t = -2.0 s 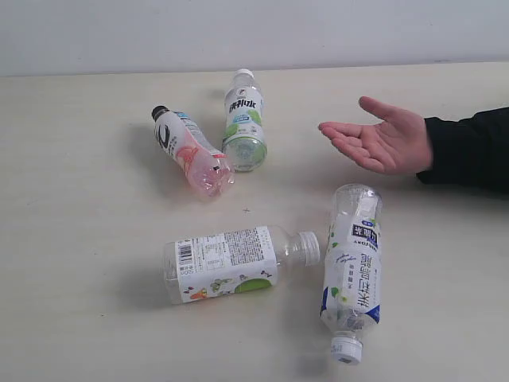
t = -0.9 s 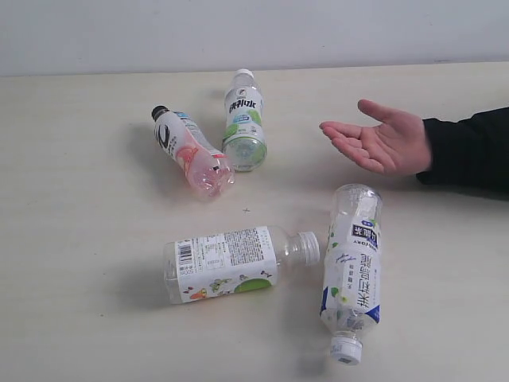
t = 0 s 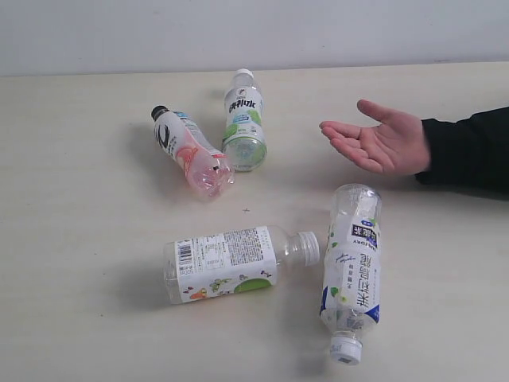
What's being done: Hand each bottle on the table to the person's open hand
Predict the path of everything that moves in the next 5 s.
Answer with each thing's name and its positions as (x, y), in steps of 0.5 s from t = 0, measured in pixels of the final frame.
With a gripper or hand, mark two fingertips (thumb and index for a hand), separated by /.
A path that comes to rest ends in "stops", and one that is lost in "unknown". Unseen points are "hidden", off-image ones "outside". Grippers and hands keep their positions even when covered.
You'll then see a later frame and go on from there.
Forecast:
clear bottle with white butterfly label: (236, 263) (236, 263) (236, 263) (236, 263) (236, 263) (236, 263) (233, 256) (226, 257) (226, 230) (252, 152) (264, 118)
robot's left gripper: outside (145, 108)/(145, 109) (238, 155)/(240, 225) (241, 219)/(246, 294) (248, 231)/(259, 305) (244, 245)/(254, 317) (242, 258)/(247, 302) (231, 261)/(235, 305) (229, 231)/(234, 275) (260, 134)/(292, 168) (270, 109)/(307, 141)

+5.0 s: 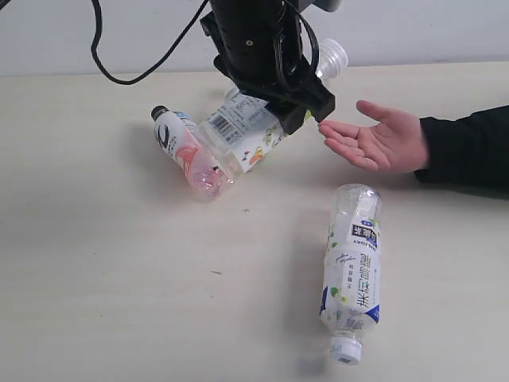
clear bottle with white butterfly label: (264, 118) (321, 84) (401, 94) (396, 113) (392, 132) (388, 138) (385, 135) (389, 132) (464, 95) hidden hidden
person's hand: (357, 104)/(319, 125) (357, 105)/(320, 126) (356, 107)/(319, 129) (358, 109)/(320, 133) (359, 111)/(322, 136) (362, 111)/(323, 136) (365, 109)/(324, 133) (374, 103)/(329, 127) (403, 65)/(457, 71) outside outside
robot's left gripper: (270, 109)/(307, 141) (323, 86)/(375, 98) (406, 99)/(465, 79) (404, 150)/(454, 125) (398, 155)/(445, 130) (392, 159)/(450, 132) (373, 150)/(431, 122) (322, 106)/(381, 84) (282, 72)/(302, 73) (307, 82)/(307, 82) (295, 110)/(295, 110)

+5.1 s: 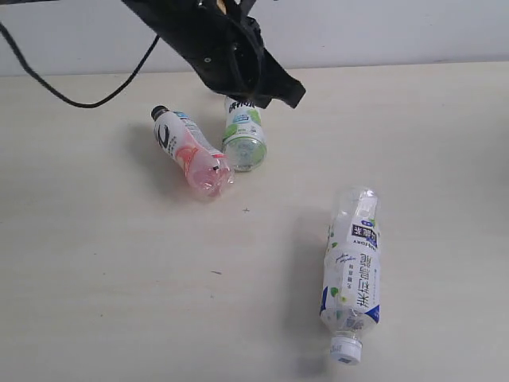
pink bottle with black cap: (192, 152) (192, 152) (192, 152) (192, 152) (192, 152) (192, 152) (192, 152) (192, 152) (191, 152) (188, 155) (178, 158)
bottle with green lime label: (244, 123) (244, 123) (244, 123) (244, 123) (244, 123) (244, 123) (244, 123) (244, 123) (247, 122) (253, 122) (257, 122)
robot's left gripper: (283, 113)/(283, 113) (192, 57)/(193, 57) (160, 104)/(160, 104) (174, 126)/(174, 127) (185, 111)/(171, 128) (205, 110)/(164, 151) (216, 129)/(177, 168) (227, 143)/(188, 180) (225, 152)/(193, 181) (219, 159)/(194, 182) (210, 165)/(186, 188)

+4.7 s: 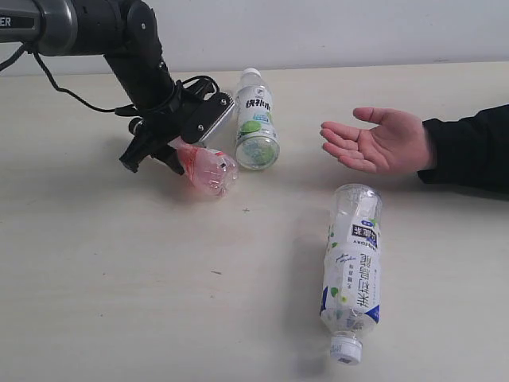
pink bottle with black cap: (187, 157) (172, 159) (181, 142) (261, 127) (344, 88) (403, 71) (399, 121) (397, 149) (408, 152) stops
person's hand: (353, 112)/(321, 125) (353, 112)/(321, 125) (352, 112)/(320, 127) (353, 107)/(321, 120) (355, 107)/(323, 123) (355, 109)/(325, 125) (368, 116)/(335, 134) (375, 125)/(340, 146) (380, 130)/(344, 153) (381, 132)/(345, 157) (370, 133)/(339, 157)
robot's left gripper: (217, 161)/(193, 185) (202, 160)/(177, 184) (210, 139)/(201, 170) (272, 120)/(301, 143) (337, 90)/(389, 73) (404, 52)/(457, 12) (398, 135)/(440, 106) (400, 157)/(440, 131) (414, 163)/(457, 137) (408, 166)/(463, 138) (372, 164)/(425, 143)

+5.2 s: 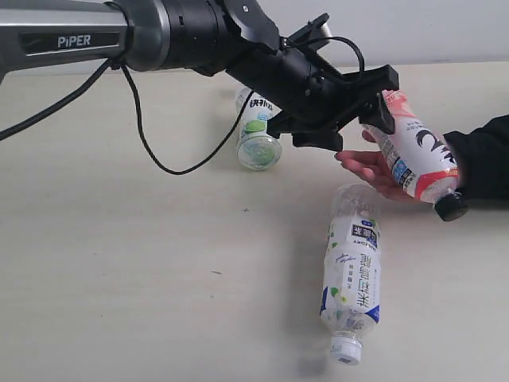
pink bottle with black cap: (412, 151) (464, 101) hidden hidden hidden hidden hidden hidden hidden hidden hidden
person's hand: (363, 134)/(336, 156) (399, 89)/(448, 98) outside outside outside outside outside outside outside outside (347, 103)/(309, 104)
robot's left gripper: (367, 165)/(424, 149) (364, 118)/(388, 115) (264, 101)/(264, 101) (221, 86)/(222, 86) (218, 97)/(219, 97) (213, 109)/(213, 109) (204, 126)/(205, 126) (196, 140)/(196, 140) (175, 106)/(175, 106) (131, 63)/(132, 63) (131, 63)/(132, 64)

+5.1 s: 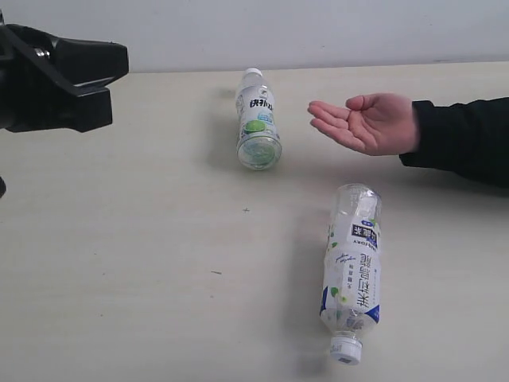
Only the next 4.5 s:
bottle with green lime label: (258, 122) (258, 122) (258, 122) (258, 122) (258, 122) (258, 122) (249, 119) (239, 116) (250, 97) (266, 75)
person's hand: (347, 103)/(309, 104) (348, 99)/(310, 102) (351, 103)/(313, 109) (353, 108)/(315, 116) (354, 111)/(316, 120) (353, 112)/(316, 122) stops
robot's left gripper: (131, 63)/(132, 64) (129, 22)/(129, 22) (204, 29)/(204, 29) (249, 90)/(279, 91) (259, 99)/(311, 97) (264, 117)/(315, 119) (257, 140)/(304, 143) (247, 140)/(282, 141) (232, 117)/(269, 118) (246, 97)/(290, 89)

